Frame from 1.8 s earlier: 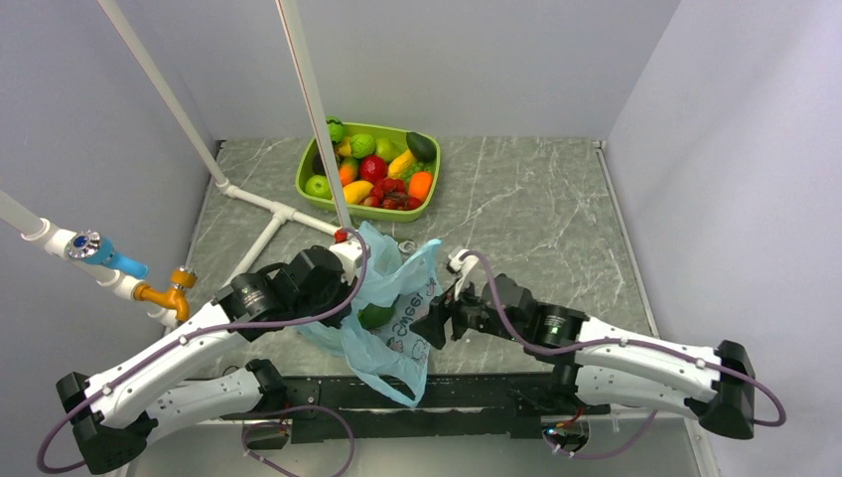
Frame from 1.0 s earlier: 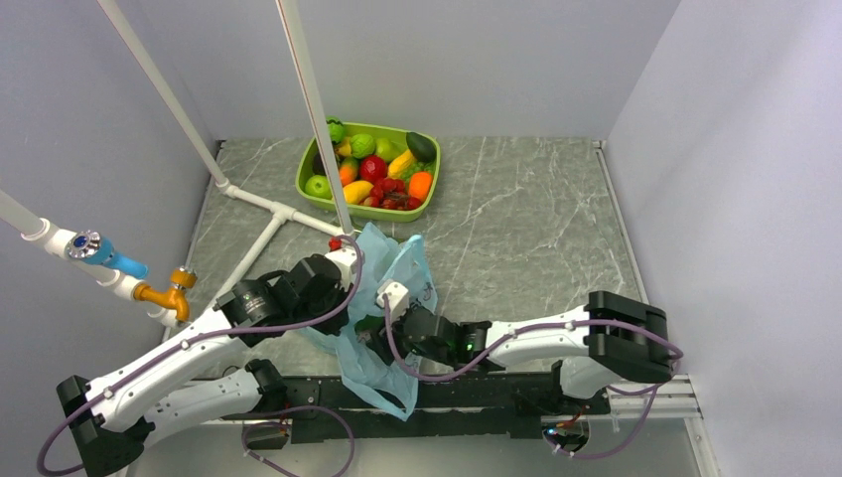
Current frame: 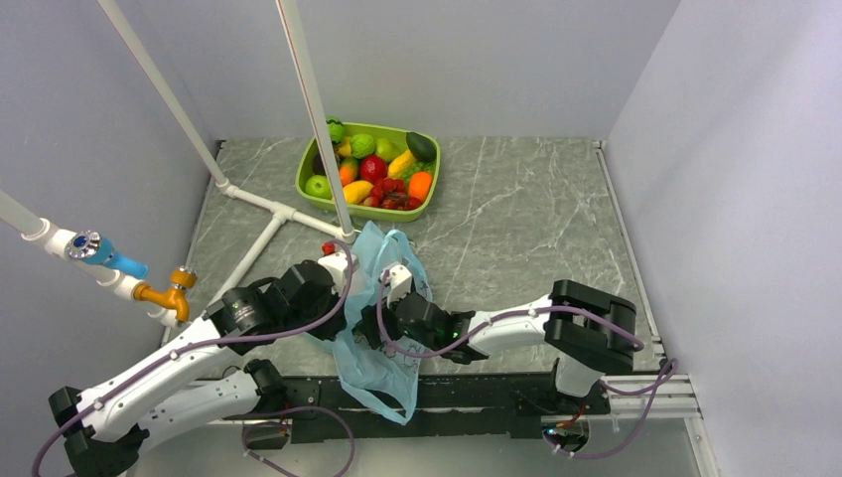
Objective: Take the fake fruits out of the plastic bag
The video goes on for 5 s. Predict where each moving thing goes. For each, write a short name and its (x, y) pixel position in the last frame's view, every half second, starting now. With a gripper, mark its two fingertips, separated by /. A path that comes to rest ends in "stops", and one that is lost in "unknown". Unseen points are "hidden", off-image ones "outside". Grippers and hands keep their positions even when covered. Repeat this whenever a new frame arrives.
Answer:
light blue plastic bag: (374, 319) (373, 320) (373, 321) (373, 312) (371, 290) (366, 282) (362, 274) (363, 274) (366, 280) (375, 295) (376, 307)
dark green avocado: hidden hidden hidden hidden (453, 245) (487, 190) hidden (397, 158) (399, 163) stops
robot's left gripper: (345, 324)/(345, 324) (346, 326)/(346, 326) (346, 326)/(346, 326) (346, 325)/(346, 325) (349, 276)/(349, 276) (332, 271)/(332, 271) (308, 253)/(308, 253) (314, 253)/(314, 253) (320, 253)/(320, 253) (346, 272)/(346, 272) (358, 295)/(358, 295)
robot's right gripper: (359, 325)/(387, 304) (353, 324)/(383, 304) (356, 317)/(382, 300) (373, 319)/(396, 299) (413, 279)/(439, 261) (466, 192)/(498, 193) (437, 158)/(463, 159) (392, 134)/(422, 134) (413, 178)/(446, 177) (442, 258)/(471, 252) (404, 319)/(419, 305)

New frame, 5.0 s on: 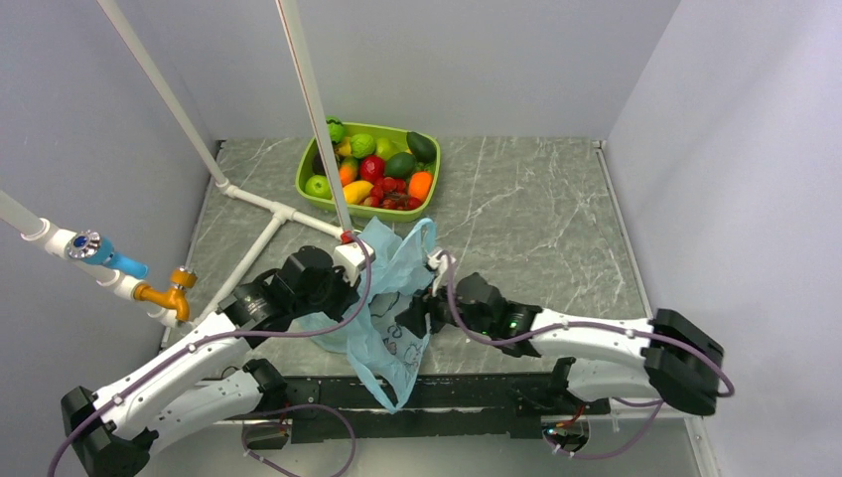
light blue plastic bag: (376, 308) (374, 303) (371, 302) (369, 301) (367, 300) (369, 300) (370, 299) (367, 289) (370, 295) stops
orange-pink peach: hidden (368, 294) (364, 287) (364, 286) (367, 287) (377, 285) (391, 280) (471, 238) (454, 201) (412, 152) (390, 138)
robot's left gripper: (358, 296)/(358, 296) (345, 282)/(345, 282) (349, 287)/(349, 287) (346, 284)/(346, 284) (346, 284)/(346, 284) (346, 284)/(346, 284) (329, 281)/(329, 281) (308, 275)/(308, 275) (319, 278)/(319, 278) (327, 283)/(327, 283) (328, 283)/(328, 283)
robot's right gripper: (396, 317)/(409, 304) (364, 313)/(375, 303) (343, 310)/(365, 288) (345, 286)/(375, 264) (344, 287)/(371, 265) (351, 289)/(373, 270) (383, 296)/(404, 275) (455, 238)/(485, 232) (444, 201)/(471, 203) (406, 155)/(429, 155) (377, 133)/(399, 132)

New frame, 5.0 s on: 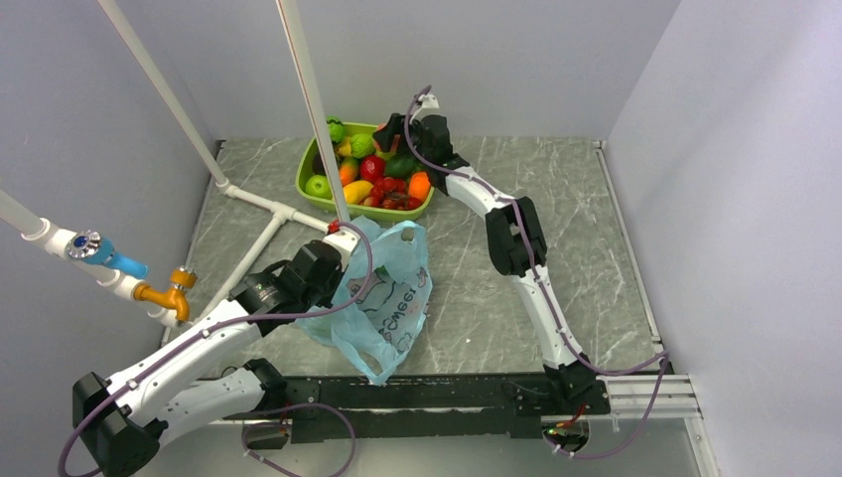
light blue plastic bag: (371, 299) (372, 299) (372, 299) (372, 299) (372, 299) (370, 300) (365, 299) (359, 300) stops
robot's right gripper: (375, 137)/(397, 136) (372, 149)/(400, 146) (416, 168)/(450, 165) (449, 265)/(481, 260) (403, 285)/(424, 271) (371, 298)/(381, 290) (343, 297)/(368, 277) (323, 317)/(344, 288) (316, 323)/(330, 299) (324, 314)/(336, 296) (345, 297)/(360, 280)

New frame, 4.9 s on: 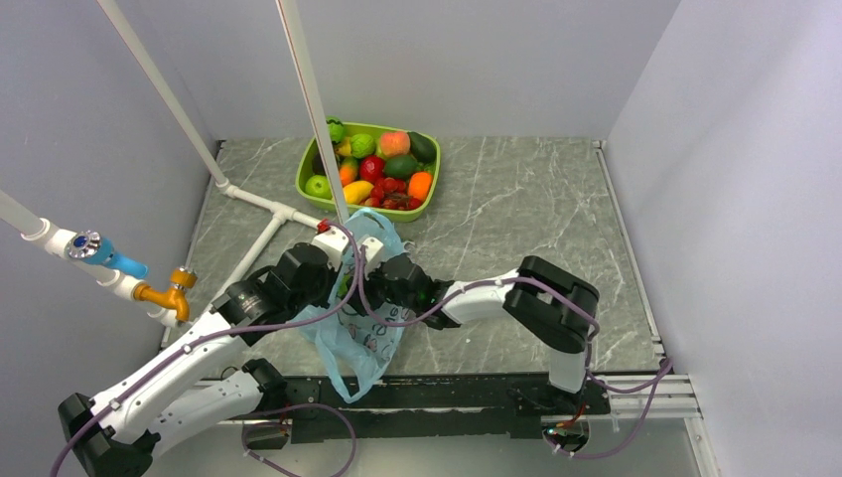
green starfruit: (351, 286) (361, 287) (377, 278) (407, 270) (452, 246) (444, 204) (406, 167) (368, 154) (361, 163) (363, 170) (363, 172)
robot's right gripper: (342, 298)/(356, 280) (358, 307)/(373, 291) (357, 287)/(371, 272) (390, 274)/(395, 271) (442, 237)/(453, 237) (426, 195)/(440, 199) (393, 156)/(406, 159) (355, 161)/(372, 159) (351, 170)/(369, 165) (343, 175)/(372, 165) (370, 174)/(402, 164)

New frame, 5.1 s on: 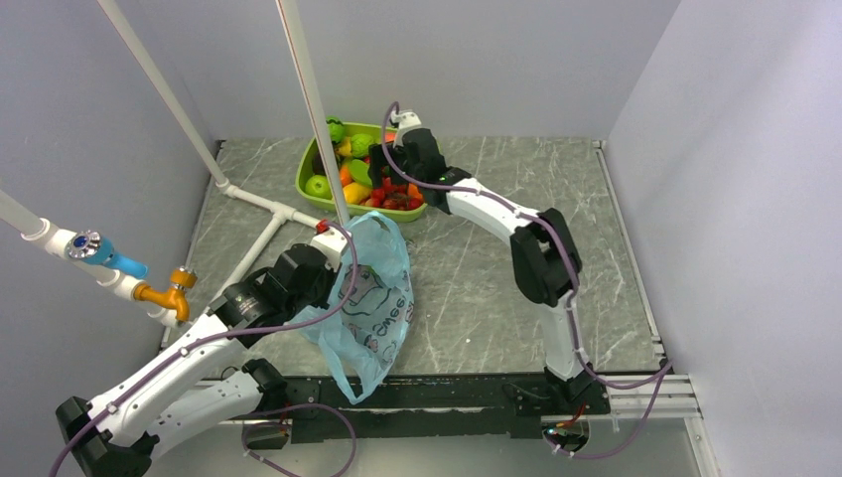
light blue plastic bag: (363, 303) (363, 303) (363, 303) (362, 304) (362, 299) (370, 284) stops
robot's right gripper: (369, 174)/(401, 165) (428, 242)/(462, 233) (415, 276)/(442, 260) (368, 293)/(382, 276) (357, 301)/(371, 283) (355, 281)/(371, 260) (367, 267)/(388, 241) (366, 271)/(385, 244) (365, 275)/(383, 250) (374, 266)/(394, 241) (372, 265)/(391, 243)

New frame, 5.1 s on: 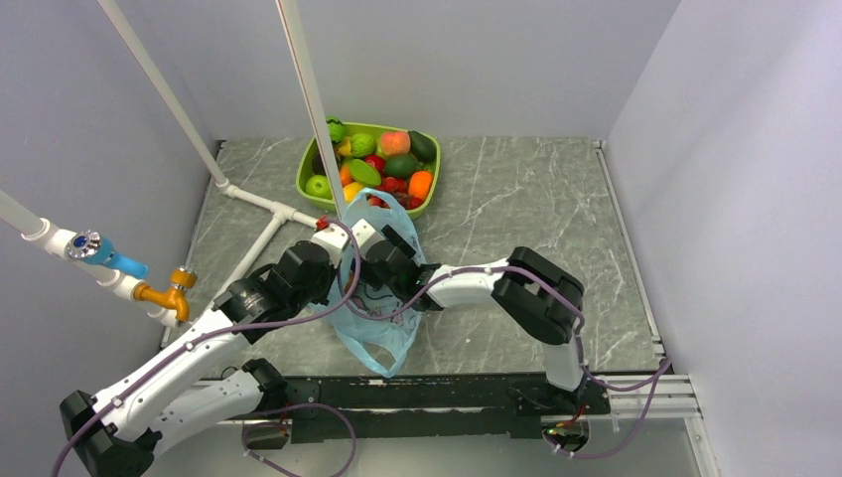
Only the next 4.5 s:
light blue plastic bag: (372, 283) (372, 286) (373, 287) (373, 286) (366, 288) (348, 294) (330, 301) stops
bumpy bright green fruit: hidden hidden hidden (423, 241) (451, 229) hidden hidden hidden hidden (367, 149)
robot's left gripper: (326, 276)/(326, 276) (329, 276)/(329, 276) (328, 276)/(328, 276) (325, 276)/(325, 276) (275, 268)/(275, 268) (273, 266)/(273, 266) (290, 266)/(290, 266) stops
robot's right gripper: (370, 266)/(391, 244) (360, 288)/(383, 267) (364, 281)/(387, 260) (417, 234)/(443, 222) (438, 230)/(465, 224) (412, 215)/(438, 209) (381, 185)/(407, 178) (358, 154)/(384, 147) (357, 155)/(387, 147) (363, 162)/(395, 151)

